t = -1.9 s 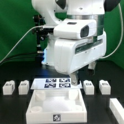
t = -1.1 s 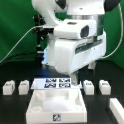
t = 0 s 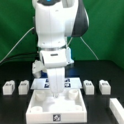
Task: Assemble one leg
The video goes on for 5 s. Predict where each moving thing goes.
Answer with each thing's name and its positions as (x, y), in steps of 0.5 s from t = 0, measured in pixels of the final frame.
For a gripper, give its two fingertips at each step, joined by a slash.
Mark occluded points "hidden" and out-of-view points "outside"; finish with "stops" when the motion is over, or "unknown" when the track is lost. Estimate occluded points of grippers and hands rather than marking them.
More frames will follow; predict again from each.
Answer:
white square tabletop: (57, 106) (57, 106) (56, 106) (56, 107) (60, 109) (83, 115) (88, 117) (90, 117) stops
robot gripper: (56, 99)/(57, 87) (58, 100)/(58, 88) (56, 95)/(56, 93) (56, 95)/(56, 93) (60, 97)/(60, 94) (80, 101)/(79, 99) (85, 103)/(84, 101) (85, 105)/(85, 100) (84, 109)/(83, 97) (84, 110)/(82, 96) (85, 100)/(89, 88)

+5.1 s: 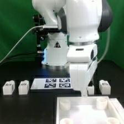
white table leg with tags: (105, 87) (105, 87) (105, 87) (105, 87) (105, 87) (105, 87) (105, 87) (106, 87) (107, 87) (107, 87) (106, 70)
robot gripper: (85, 97)/(90, 86) (92, 90)/(109, 82) (94, 88)/(119, 83) (95, 87)/(118, 83) (95, 85)/(118, 83) (96, 85)/(117, 84) (96, 89)/(117, 88) (100, 89)/(113, 88) (102, 89)/(112, 88) (102, 89)/(112, 88) (101, 72)/(113, 71)

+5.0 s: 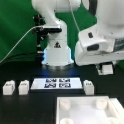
white table leg with tags: (106, 70) (103, 69) (101, 68) (106, 82) (111, 94) (113, 100) (114, 102) (114, 103) (114, 107) (115, 108) (114, 108)
robot gripper: (101, 72)/(113, 71) (97, 67)/(111, 65) (92, 62)/(109, 59) (97, 76)/(114, 73) (101, 89)/(119, 85) (103, 94)/(120, 90) (104, 96)/(122, 92) (104, 97)/(121, 93) (104, 101)/(121, 97) (105, 102)/(122, 98) (101, 104)/(123, 97)

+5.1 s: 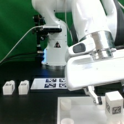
white table leg with tags: (114, 108) (114, 108) (114, 108) (114, 108) (115, 109) (116, 109) (117, 109) (116, 110) (114, 110) (114, 107) (115, 107)
robot gripper: (100, 104)/(123, 97) (98, 105)/(123, 97) (100, 103)/(123, 95) (101, 101)/(123, 92) (103, 103)/(123, 95) (106, 103)/(123, 97) (110, 103)/(123, 98) (108, 102)/(123, 99) (105, 101)/(123, 101) (108, 95)/(123, 99) (113, 93)/(123, 100)

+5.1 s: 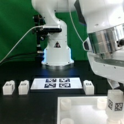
robot gripper: (114, 93)/(123, 100) (108, 94)/(123, 100) (102, 97)/(123, 99) (102, 101)/(123, 97) (106, 101)/(123, 98) (106, 99)/(122, 102) (102, 99)/(114, 105) (101, 99)/(120, 105) (101, 99)/(123, 105) (102, 100)/(121, 104) (103, 101)/(119, 104)

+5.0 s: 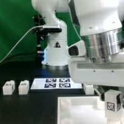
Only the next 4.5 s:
white table leg with tags: (114, 107) (115, 107) (115, 108) (115, 109) (114, 109) (114, 109) (114, 110) stops
robot gripper: (103, 101)/(119, 104) (109, 98)/(118, 106) (106, 101)/(120, 104) (100, 104)/(123, 102) (102, 104)/(123, 102) (106, 102)/(120, 105) (108, 99)/(118, 109) (103, 100)/(122, 109) (99, 103)/(123, 104) (103, 102)/(123, 103)

